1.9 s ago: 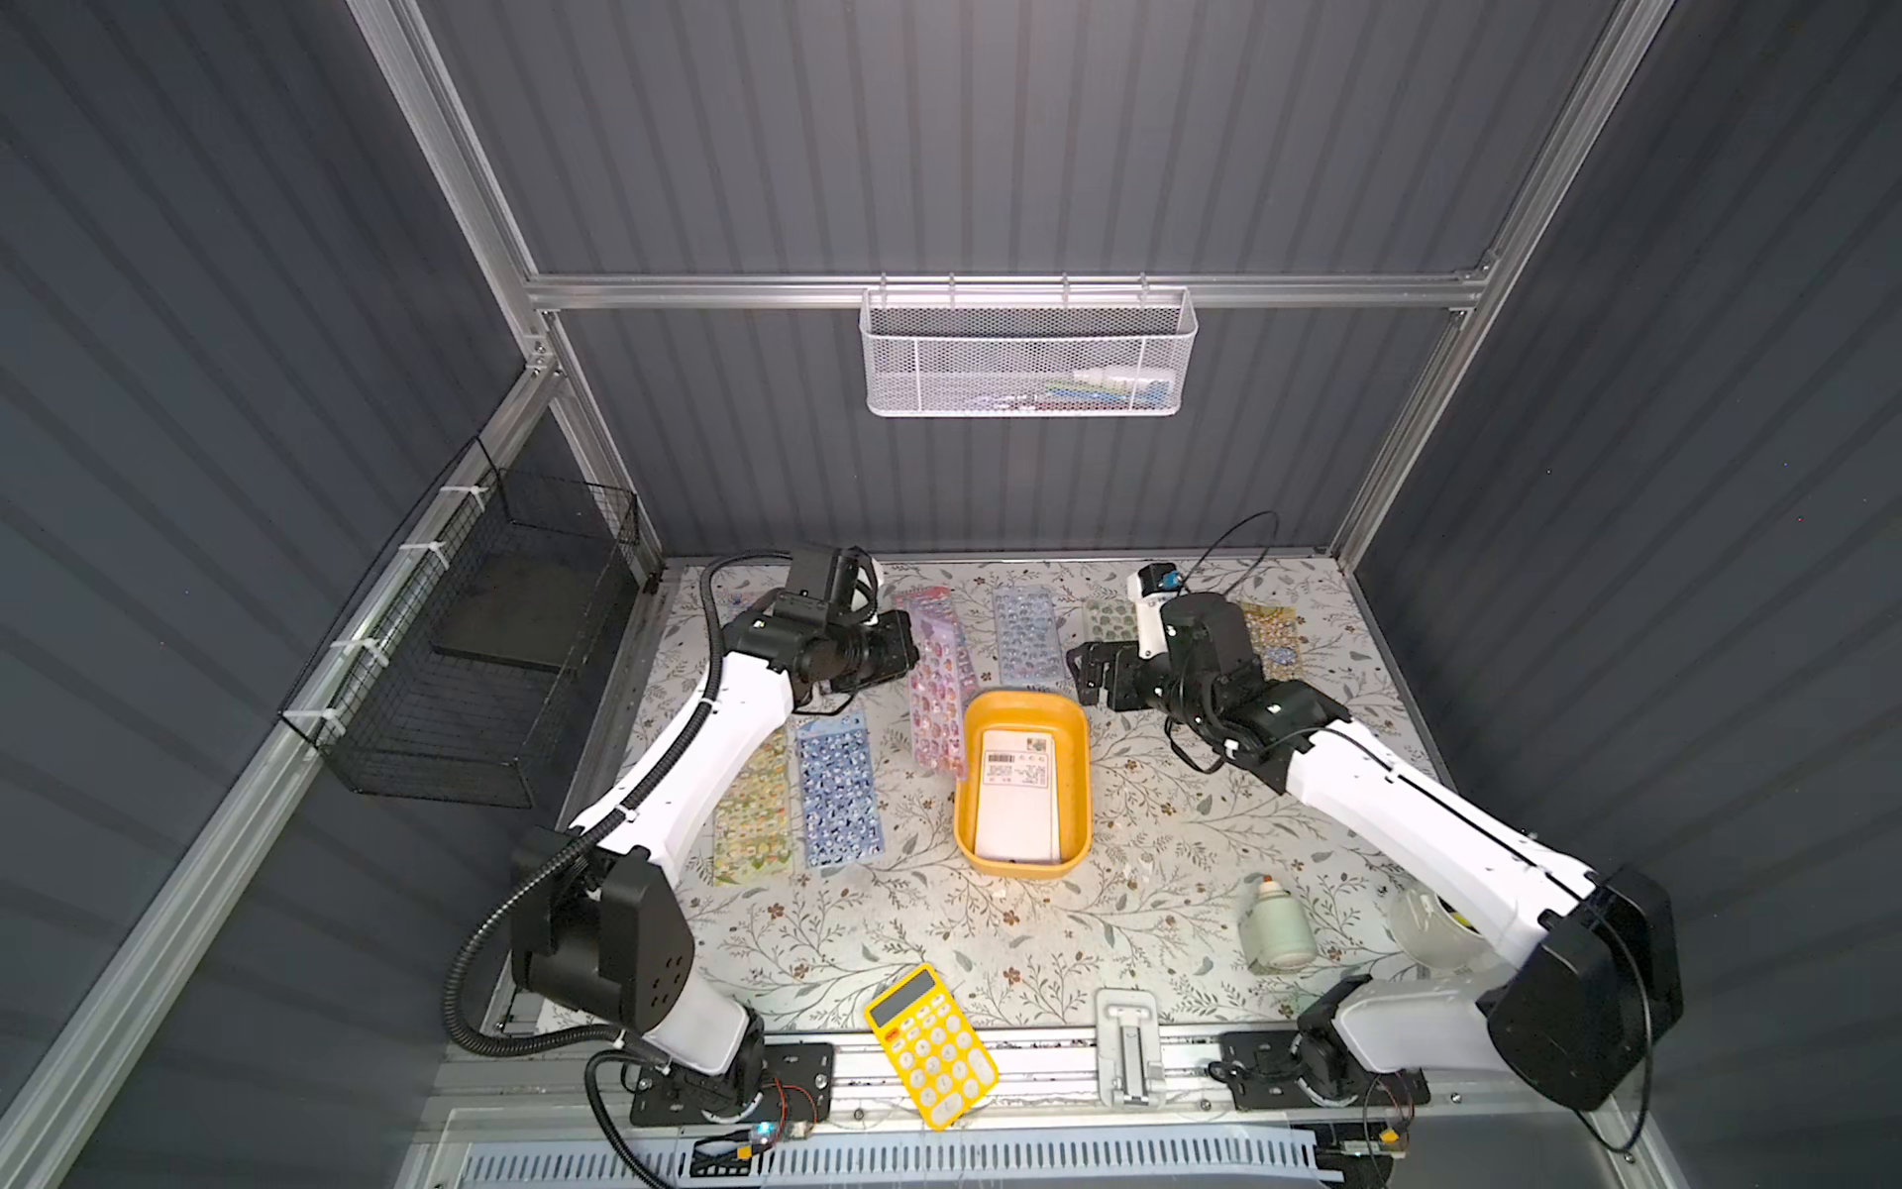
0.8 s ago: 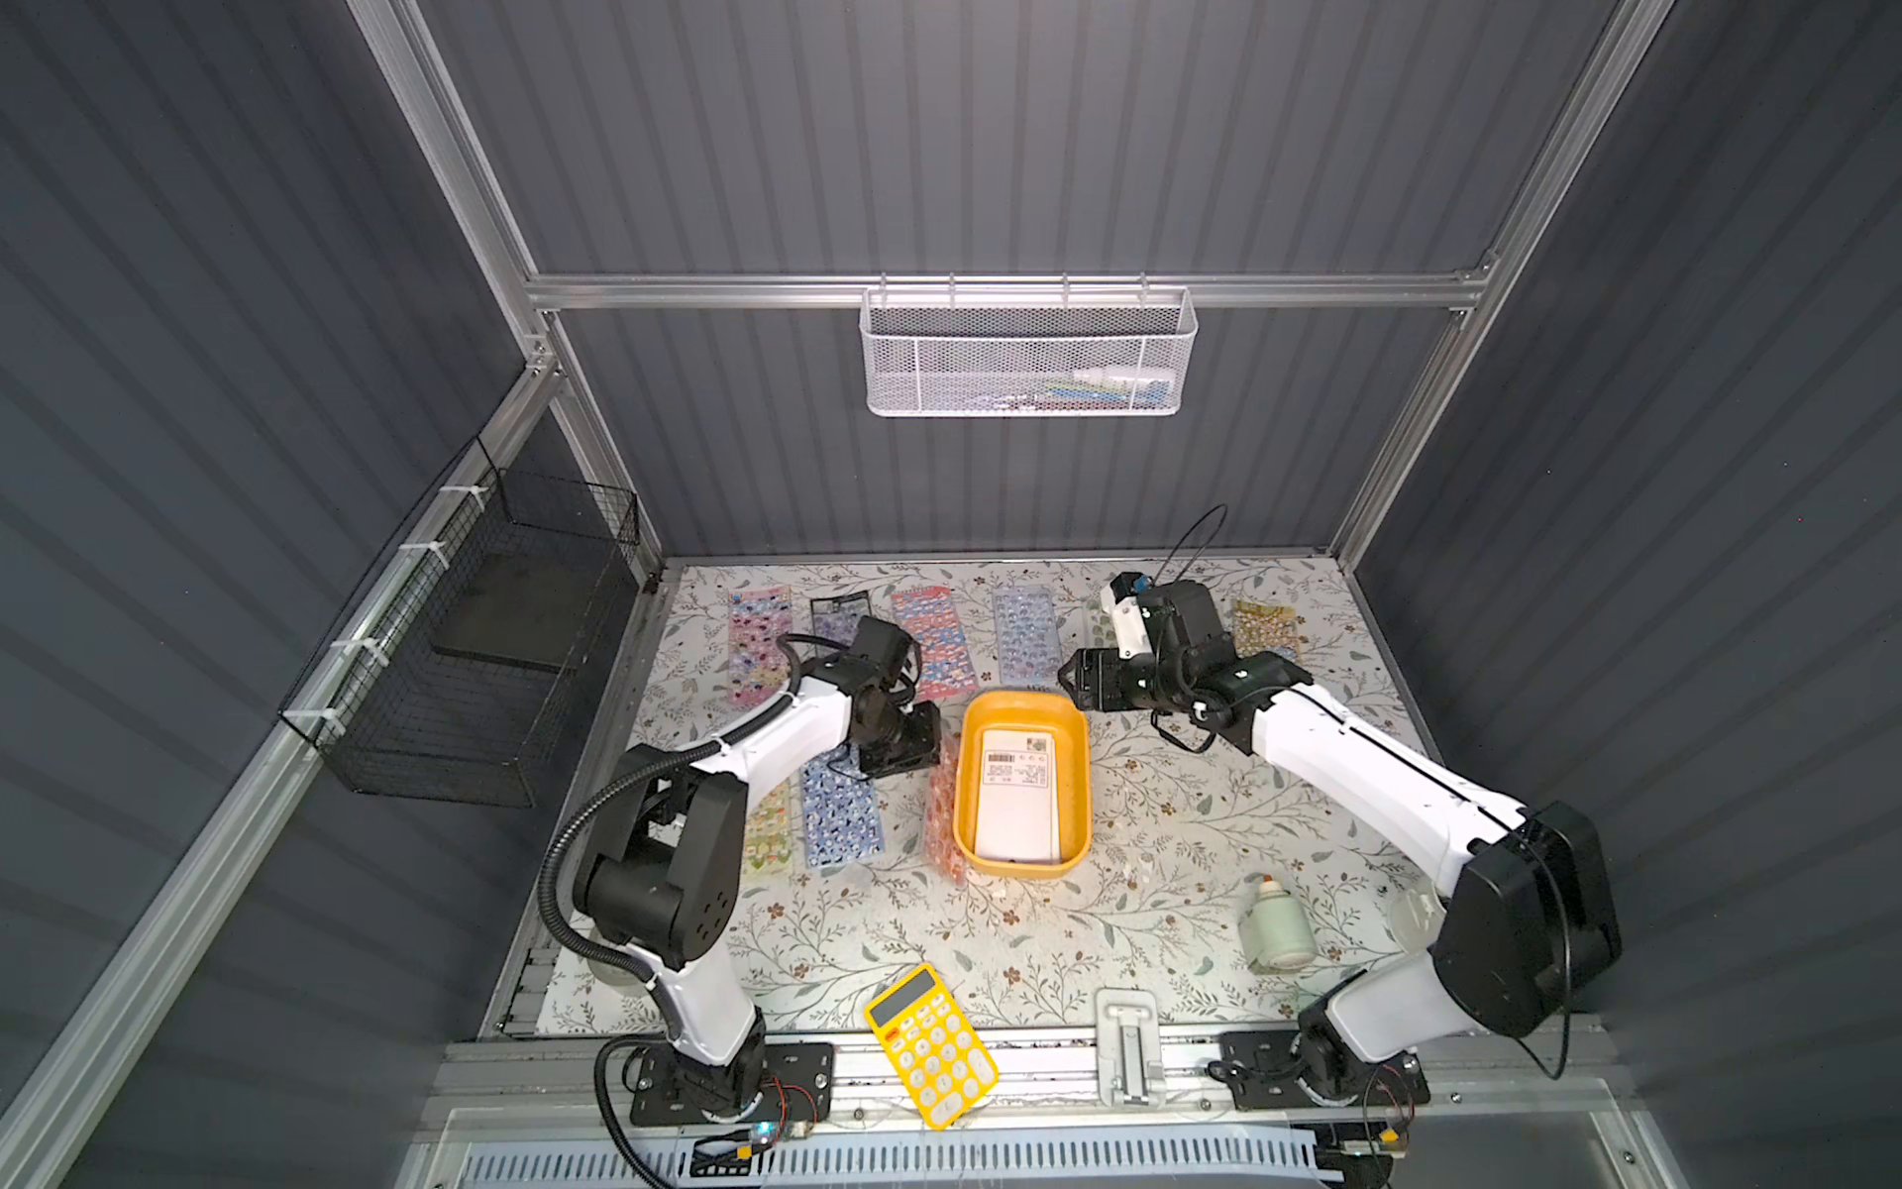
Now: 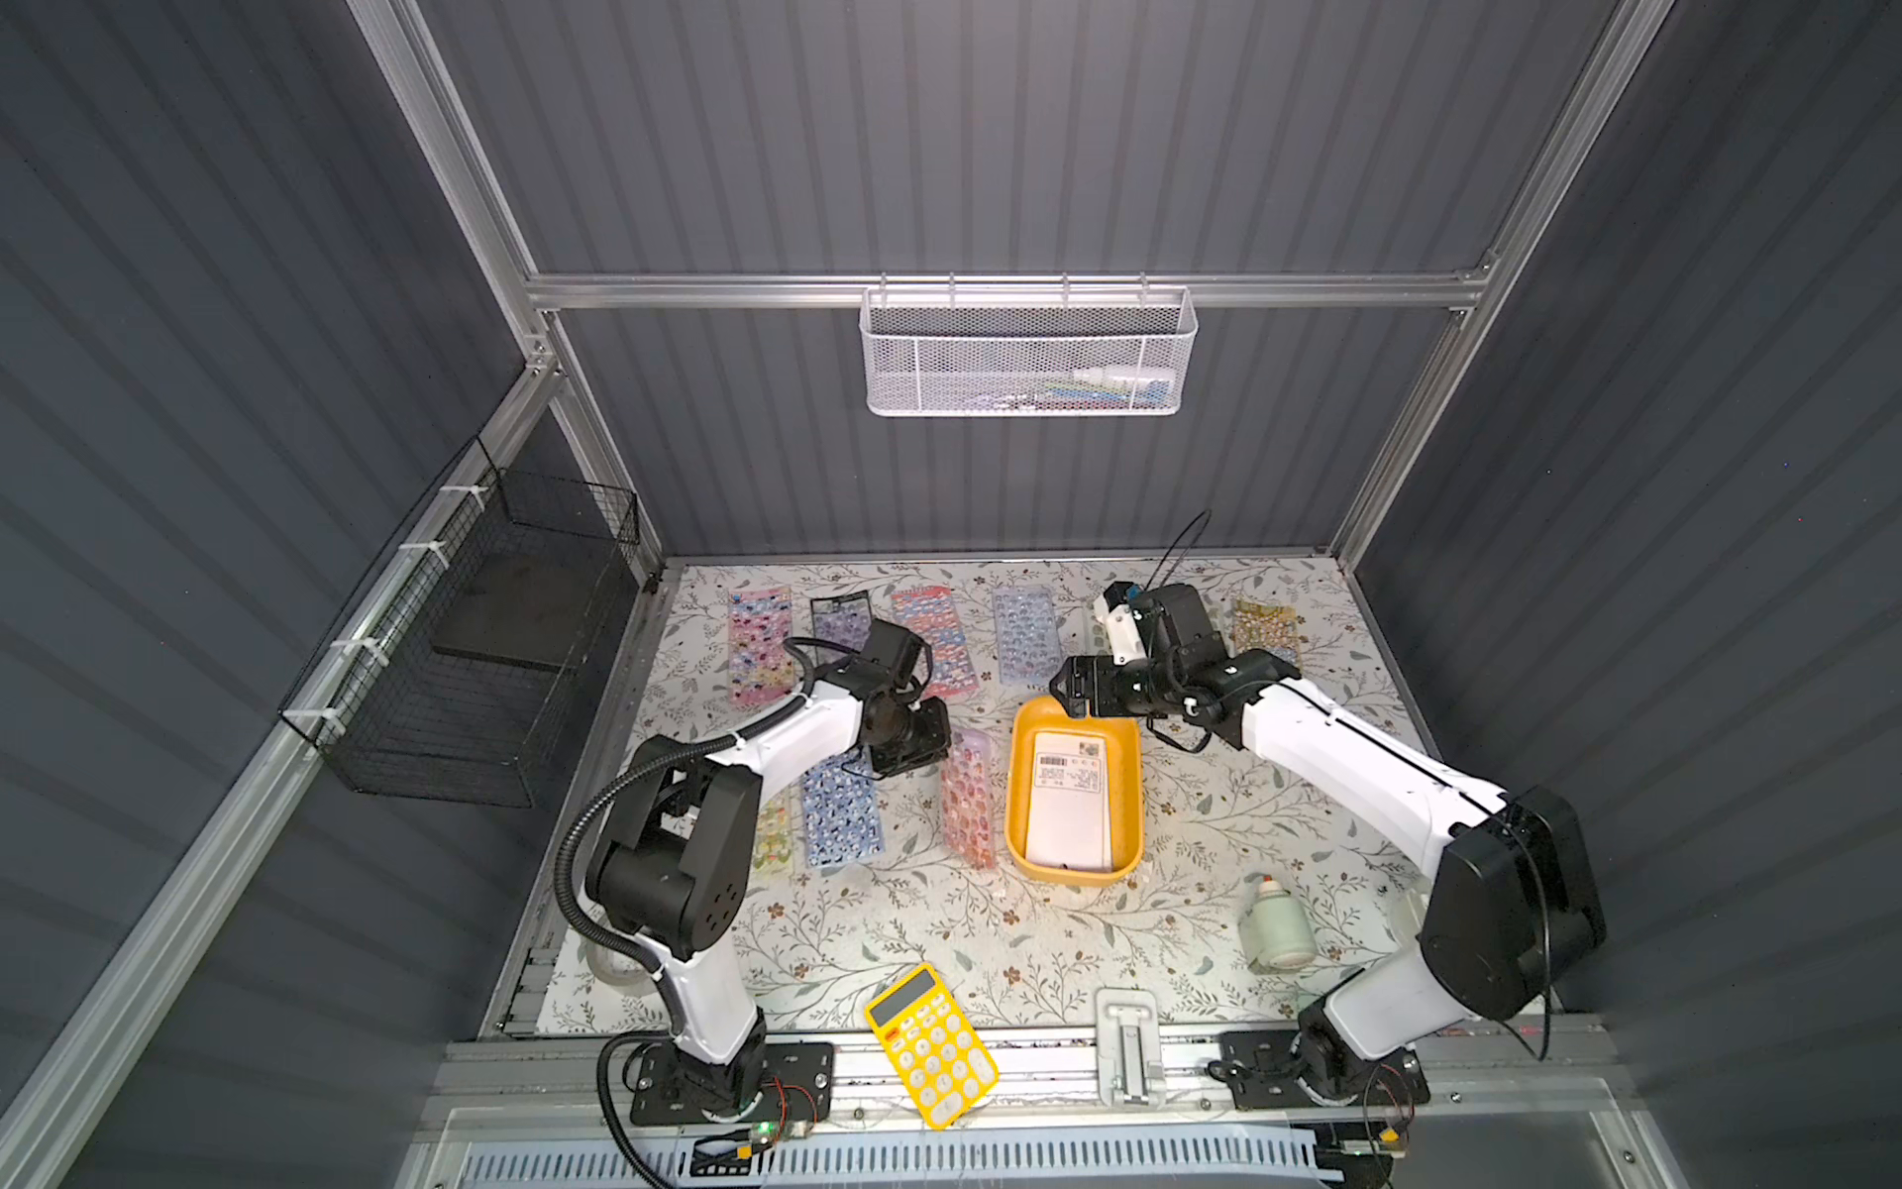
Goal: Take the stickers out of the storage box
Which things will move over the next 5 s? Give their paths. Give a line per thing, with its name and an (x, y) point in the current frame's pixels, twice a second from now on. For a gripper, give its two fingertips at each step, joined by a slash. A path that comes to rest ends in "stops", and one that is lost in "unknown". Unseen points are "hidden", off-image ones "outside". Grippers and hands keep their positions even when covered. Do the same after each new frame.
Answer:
pink sticker sheet: (969, 800) (945, 785) stops
robot's left gripper: (945, 753)/(945, 753) (913, 759)/(915, 758) (887, 747)/(907, 740) (888, 723)/(927, 714) (971, 733)/(1017, 728) (990, 763)/(1036, 760) (1008, 777)/(1044, 776) (1025, 780)/(1041, 779) (1021, 781)/(1036, 780) (1023, 787)/(1038, 786) (1026, 775)/(1054, 774)
robot's right gripper: (1053, 686)/(1105, 684) (1051, 685)/(1112, 683) (1054, 681)/(1116, 680) (1056, 700)/(1121, 699) (1049, 764)/(1116, 765) (1056, 776)/(1124, 785) (1056, 758)/(1118, 782) (1033, 740)/(1083, 770) (1023, 731)/(1063, 766) (1023, 712)/(1058, 745) (1030, 719)/(1070, 749)

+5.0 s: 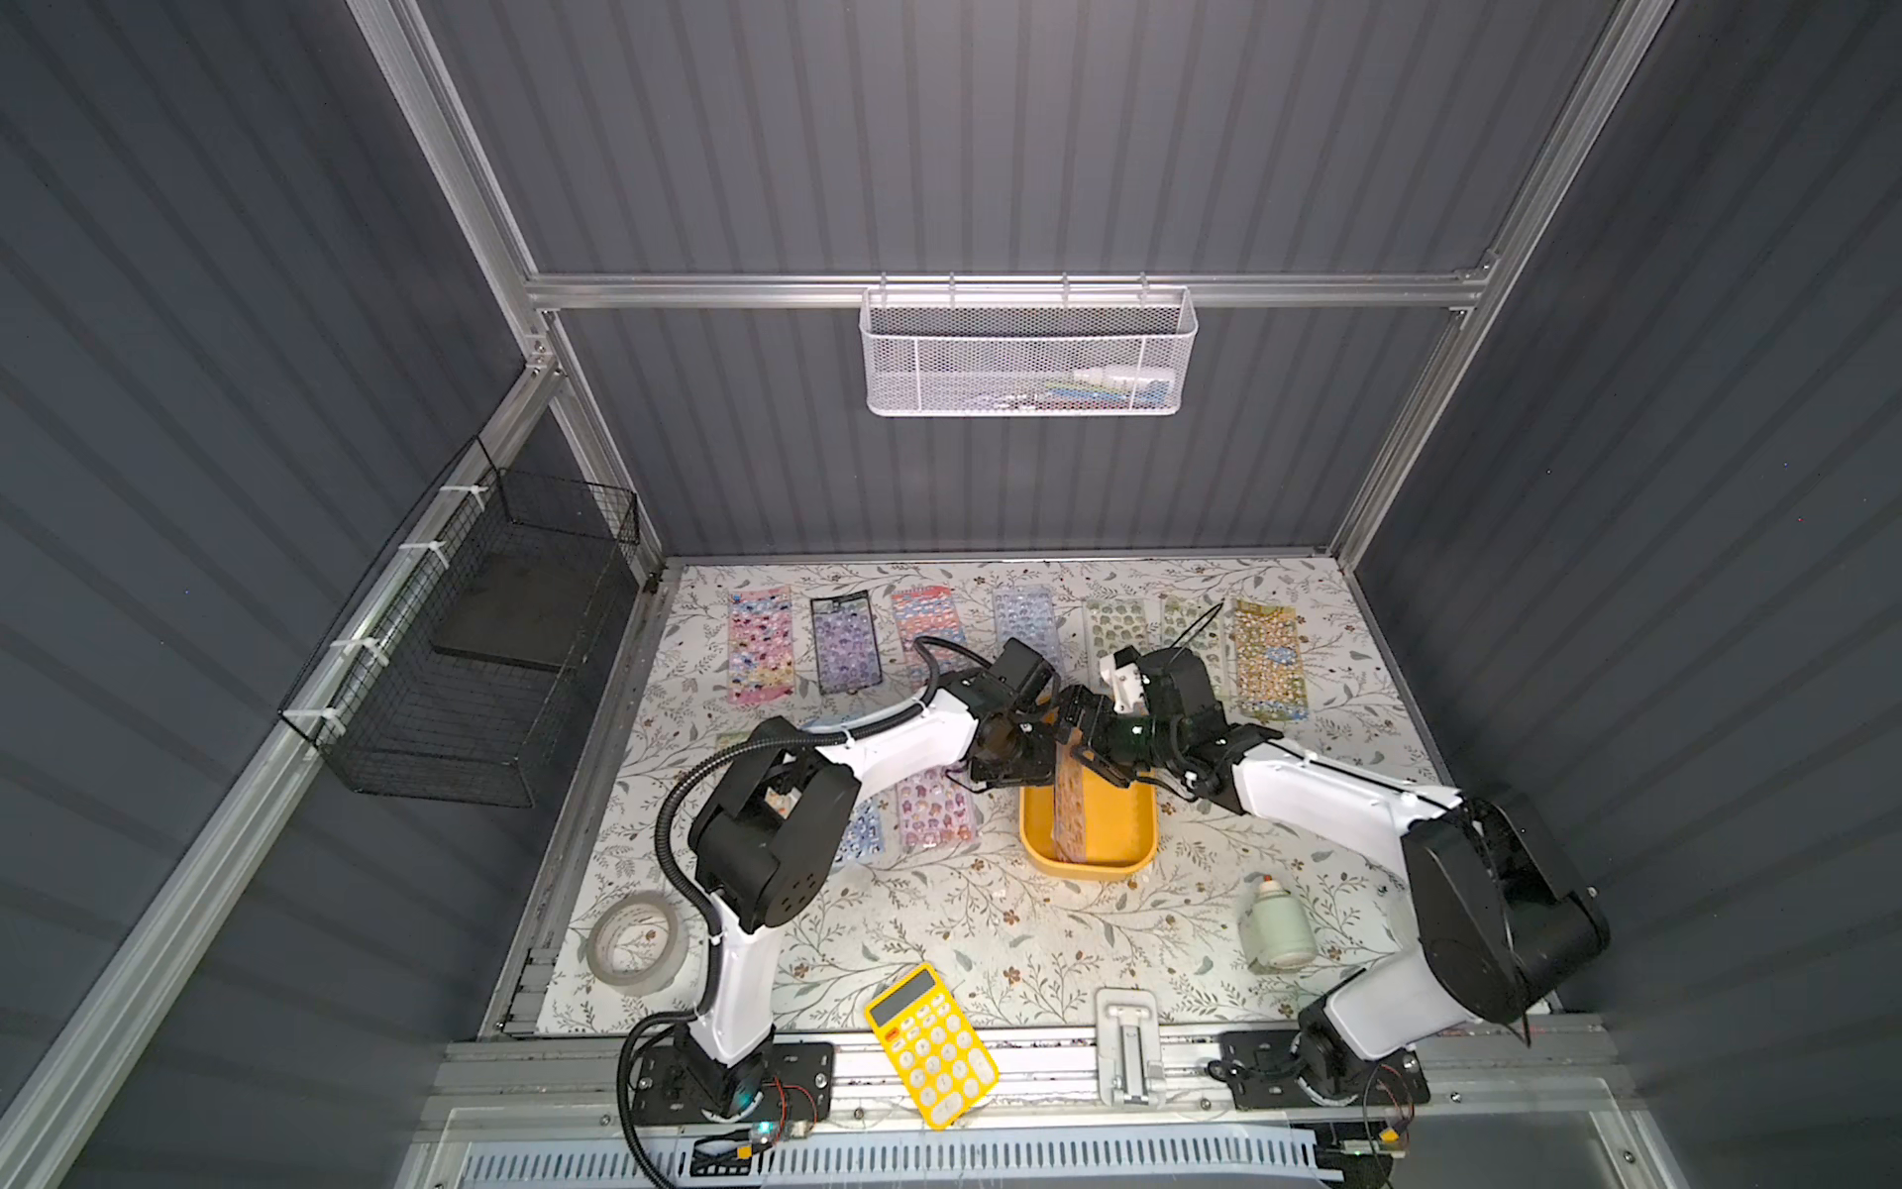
peach sticker sheet with white back: (1067, 791) (1061, 788) (1046, 785) (1046, 785) (1047, 786) (1051, 780) (1044, 727) (1038, 674) (1060, 634) (1078, 628) (1114, 649)
robot's left gripper: (1026, 775)/(1054, 774) (1015, 751)/(1055, 752) (999, 726)/(1045, 727) (1025, 733)/(1050, 733) (1035, 743)/(1051, 743) (1046, 754)/(1049, 754) (1059, 731)/(1060, 731) (1029, 639)/(1029, 639) (1039, 598)/(1039, 598) (1054, 586)/(1054, 586) (1014, 591)/(1065, 578)
robot's right gripper: (1030, 719)/(1070, 749) (1098, 691)/(1148, 720) (1104, 712)/(1158, 740) (1101, 716)/(1155, 743) (1101, 718)/(1155, 745) (1102, 721)/(1155, 748) (1115, 706)/(1171, 729) (1138, 679)/(1171, 693) (1107, 636)/(1121, 654) (1101, 633)/(1103, 636) (1130, 642)/(1130, 642)

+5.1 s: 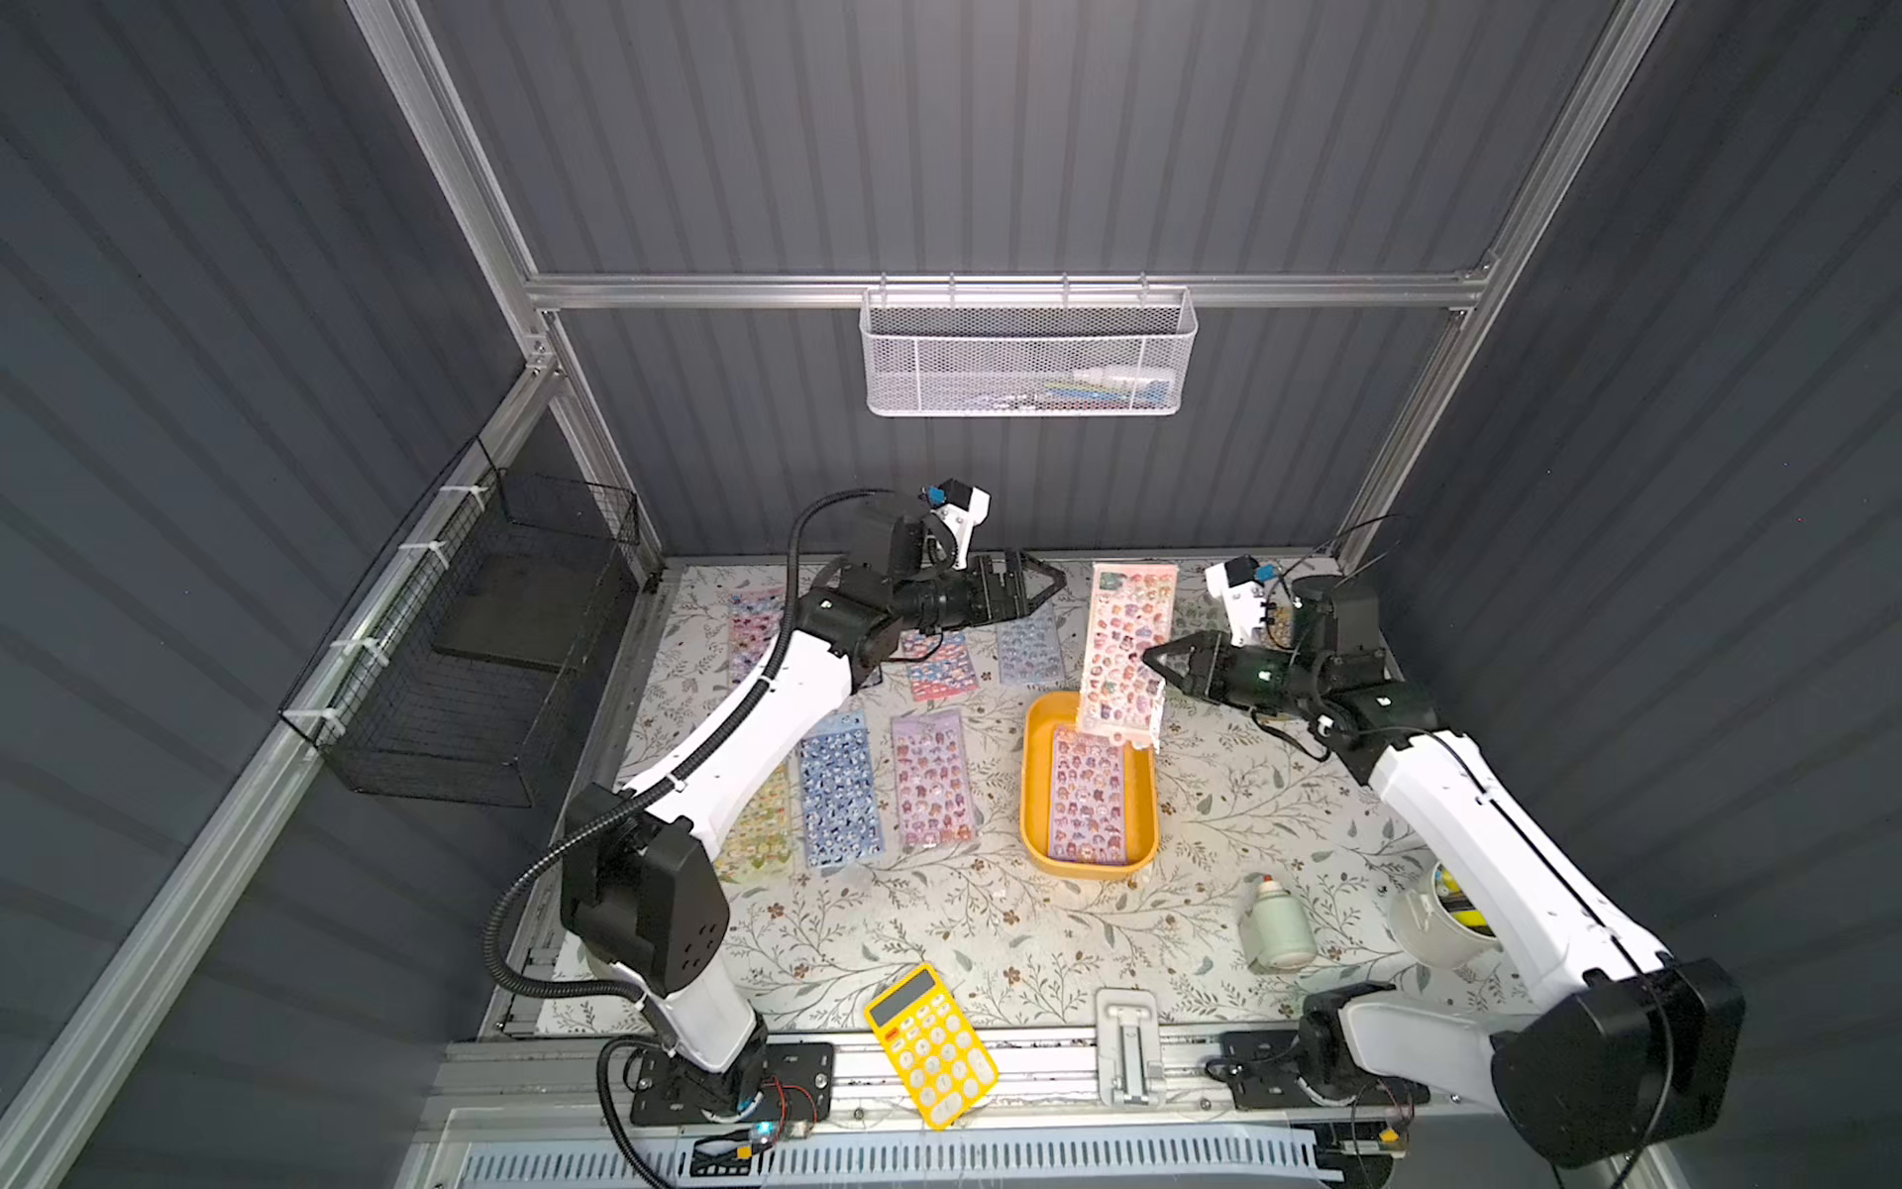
peach sticker sheet with white back: (1123, 654) (1210, 763) (1244, 798) (1265, 809) (1282, 799) stops
robot's left gripper: (1009, 592)/(1062, 580) (1003, 604)/(1057, 594) (1002, 606)/(1056, 597) (1005, 618)/(1057, 608) (1005, 618)/(1057, 607) (1002, 617)/(1054, 606) (959, 633)/(1019, 622) (943, 658)/(1005, 646) (973, 683)/(1038, 680) (992, 701)/(1050, 701) (996, 716)/(1060, 718)
robot's right gripper: (1147, 656)/(1147, 656) (1236, 768)/(1237, 768) (1263, 790)/(1263, 790) (1288, 795)/(1289, 795) (1301, 791)/(1318, 795) (1311, 780)/(1355, 789) (1265, 695)/(1311, 709) (1189, 656)/(1222, 673) (1128, 681)/(1164, 692) (1110, 725)/(1149, 728) (1094, 755)/(1138, 754)

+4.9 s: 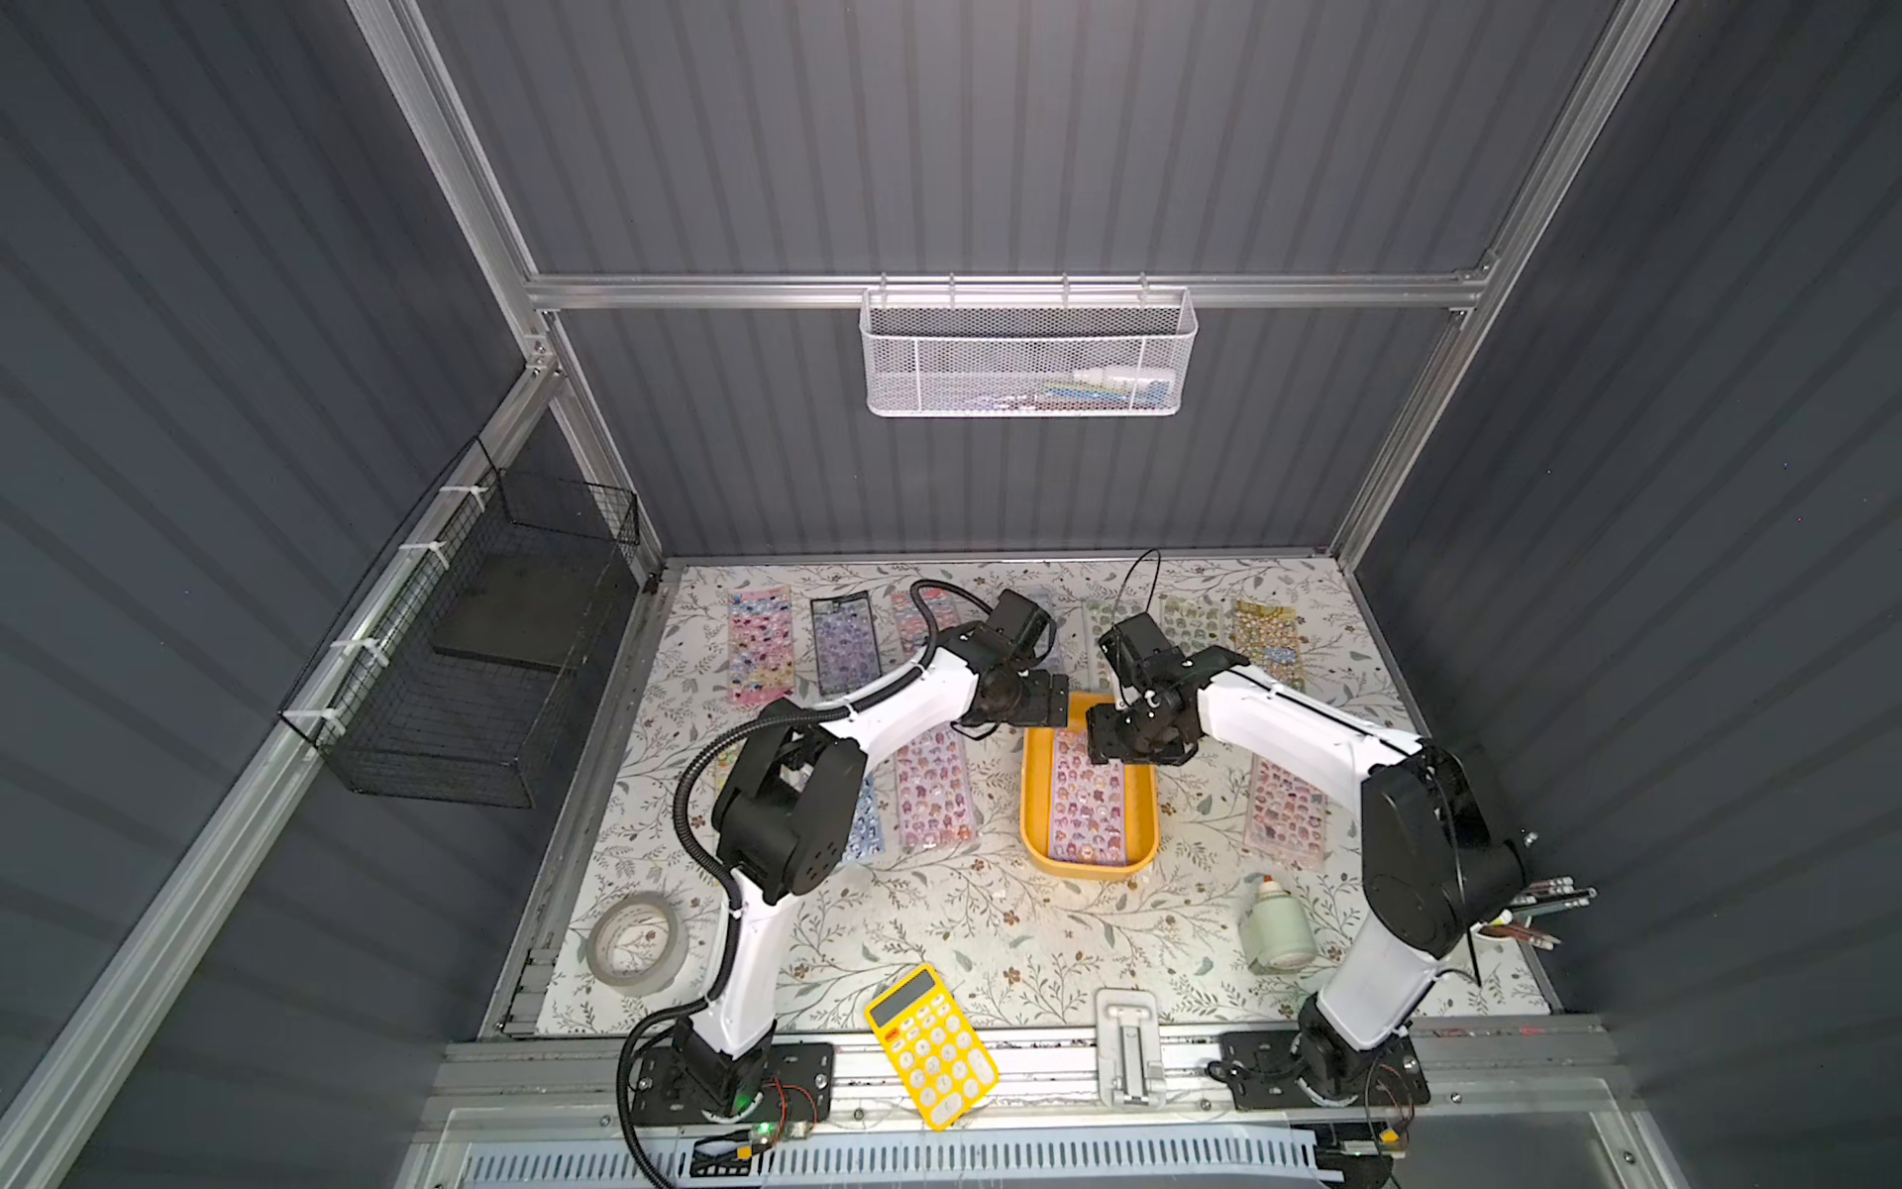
lilac-pink sticker sheet: (1088, 794) (1088, 796) (1084, 795) (1082, 792) (1087, 791) (1070, 792) (1041, 794) (1036, 794) (1031, 792) (1029, 779) (1033, 734)
robot's left gripper: (1000, 711)/(1063, 712) (996, 735)/(1060, 738) (1002, 735)/(1043, 737) (1019, 737)/(1026, 737) (1020, 739)/(1026, 739) (1022, 739)/(1028, 739) (994, 740)/(1035, 737) (998, 718)/(1053, 713) (1015, 726)/(1016, 726) (1011, 702)/(1011, 702) (1016, 655)/(1016, 655)
robot's right gripper: (1091, 750)/(1133, 750) (1080, 776)/(1124, 777) (1045, 762)/(1084, 767) (1090, 748)/(1136, 751) (1085, 778)/(1130, 777) (1056, 770)/(1097, 775) (1025, 767)/(1053, 779) (1022, 764)/(1047, 778) (1020, 764)/(1045, 778) (1042, 725)/(1072, 739) (1090, 679)/(1127, 693)

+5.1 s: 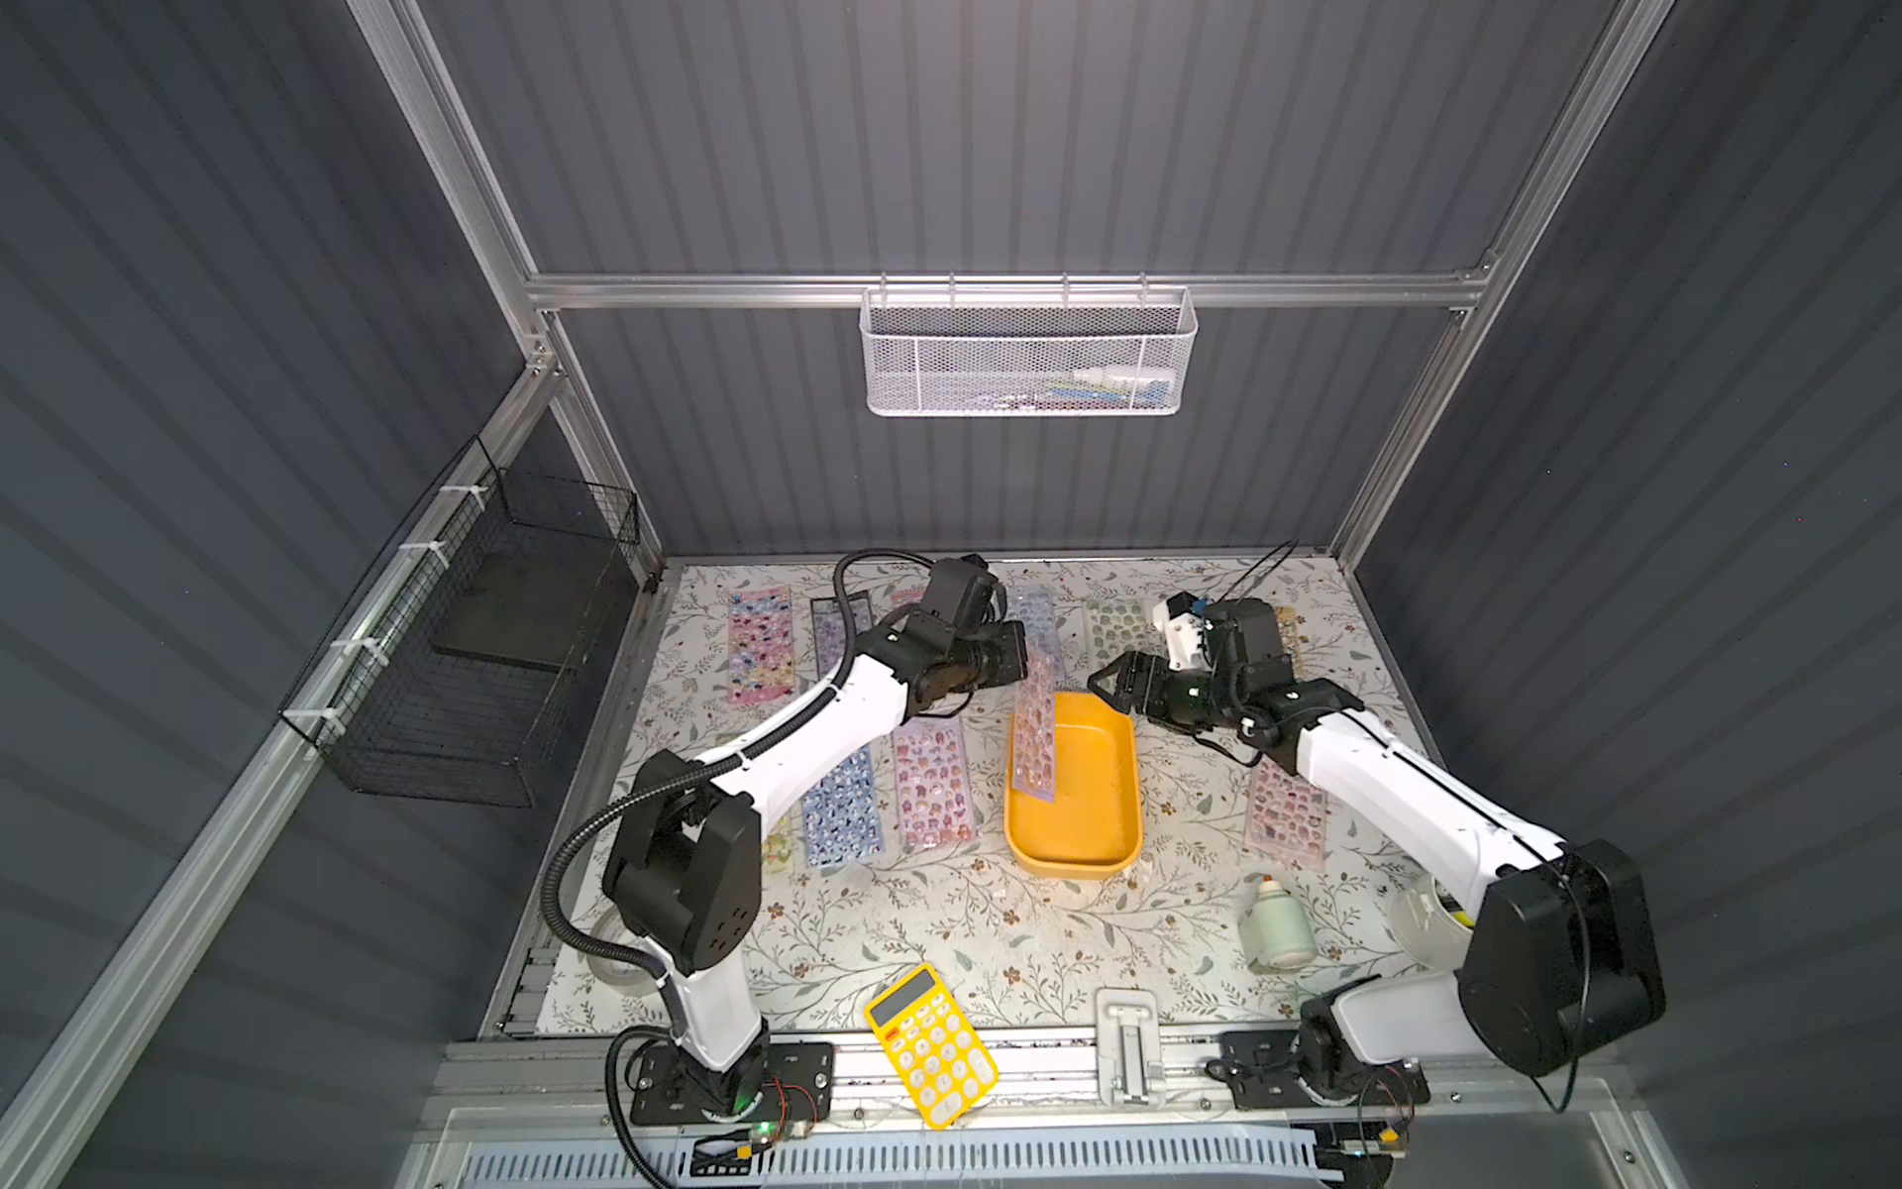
lilac-pink sticker sheet: (1034, 725) (1043, 716) (1054, 656) (1082, 639) (1097, 624) (1129, 657) (1216, 755) (1198, 787) (1185, 791) stops
robot's left gripper: (1020, 655)/(1021, 655) (1030, 653)/(1031, 653) (1037, 591)/(1037, 591) (1066, 573)/(1066, 573) (1072, 562)/(1072, 562) (1027, 570)/(1070, 556) (982, 572)/(1037, 562) (958, 573)/(1014, 562) (942, 577)/(997, 564) (931, 578)/(987, 563) (856, 580)/(923, 563)
robot's right gripper: (1090, 682)/(1128, 696) (1121, 664)/(1176, 682) (1206, 625)/(1248, 654) (1130, 640)/(1156, 654) (1103, 647)/(1108, 650) (1140, 676)/(1140, 676) (1224, 765)/(1224, 765) (1207, 792)/(1208, 792) (1193, 802)/(1203, 808) (1198, 800)/(1232, 816) (1233, 715)/(1305, 742)

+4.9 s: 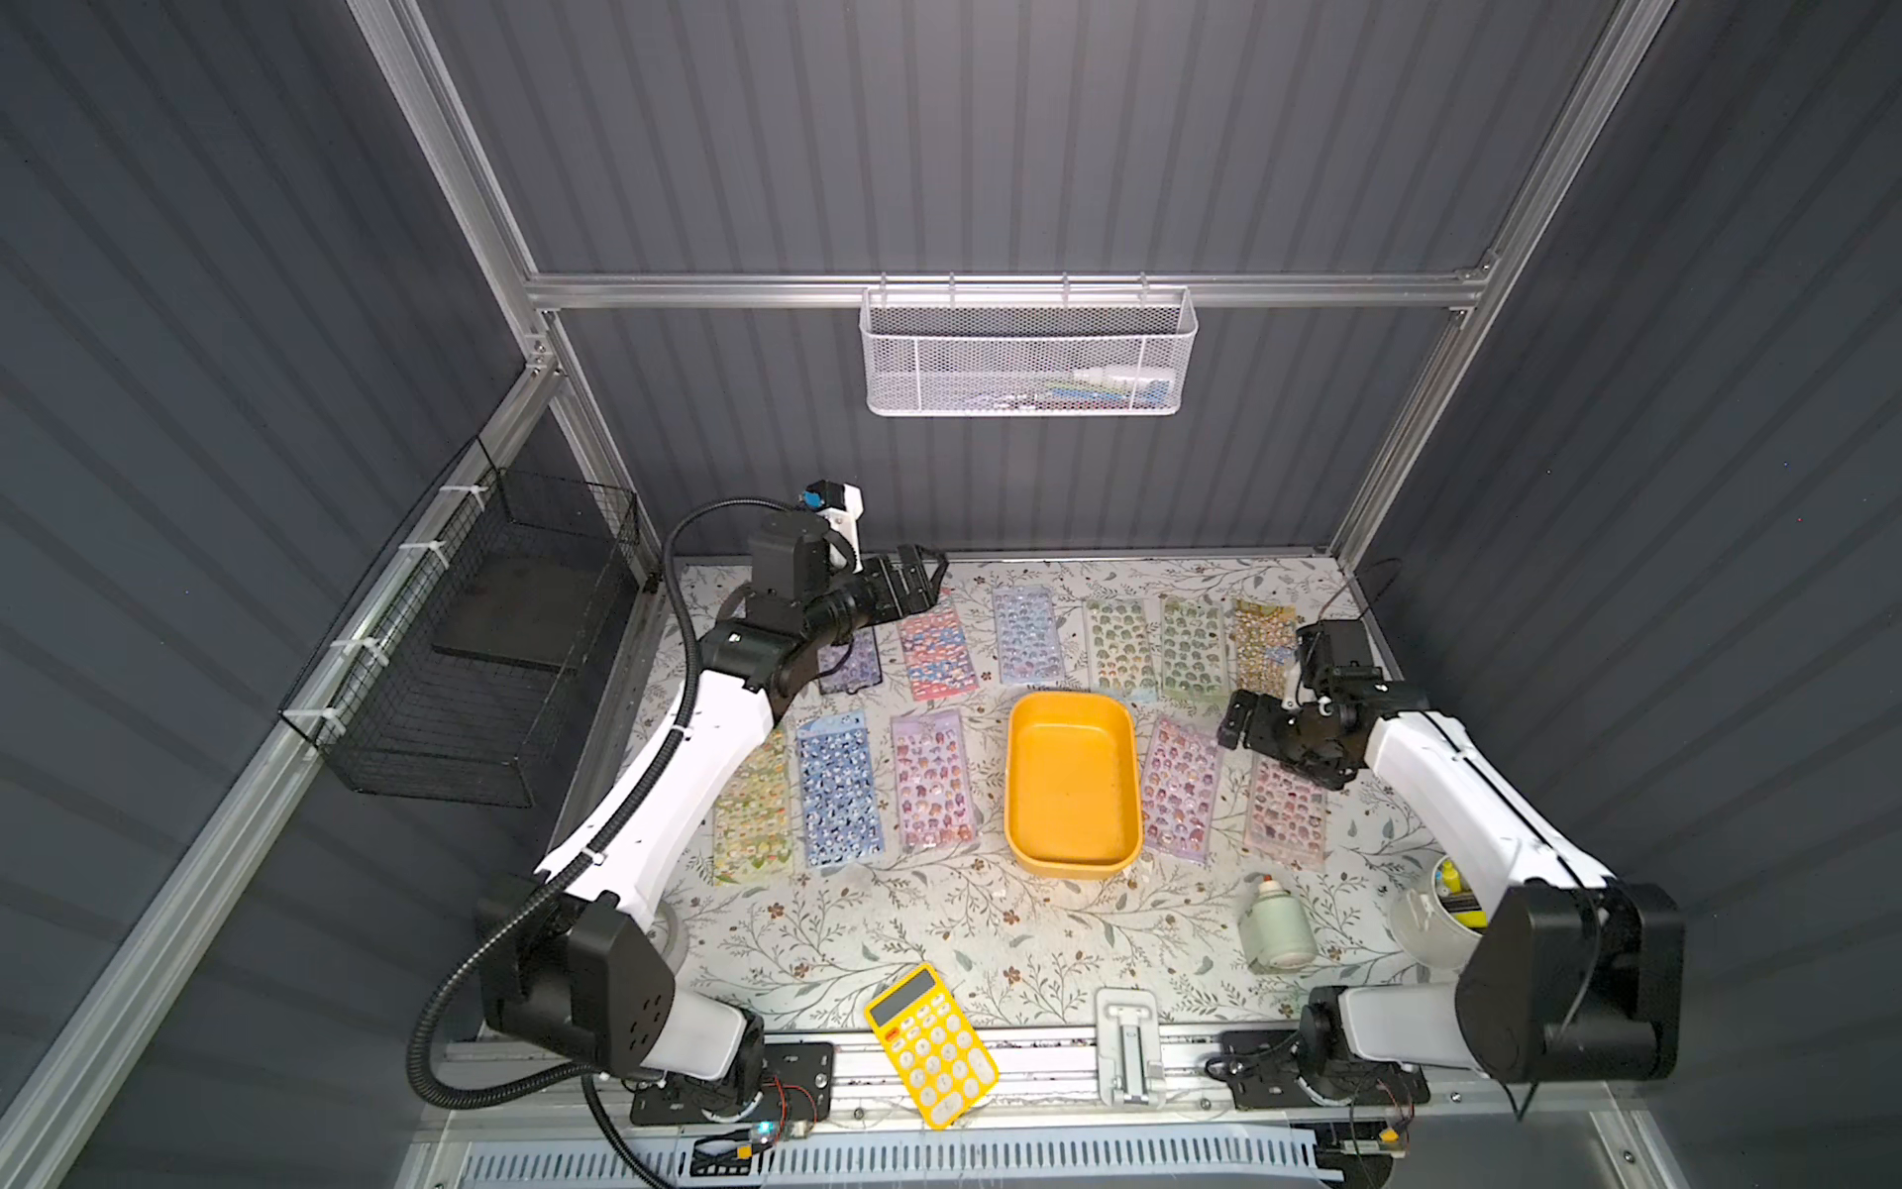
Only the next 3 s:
robot's left gripper: (878, 576)/(941, 560) (746, 627)/(826, 603) (710, 662)/(792, 650) (738, 701)/(812, 702) (747, 729)/(818, 728) stops
robot's right gripper: (1221, 732)/(1291, 760) (1301, 674)/(1377, 707) (1292, 656)/(1377, 668) (1255, 697)/(1332, 703) stops

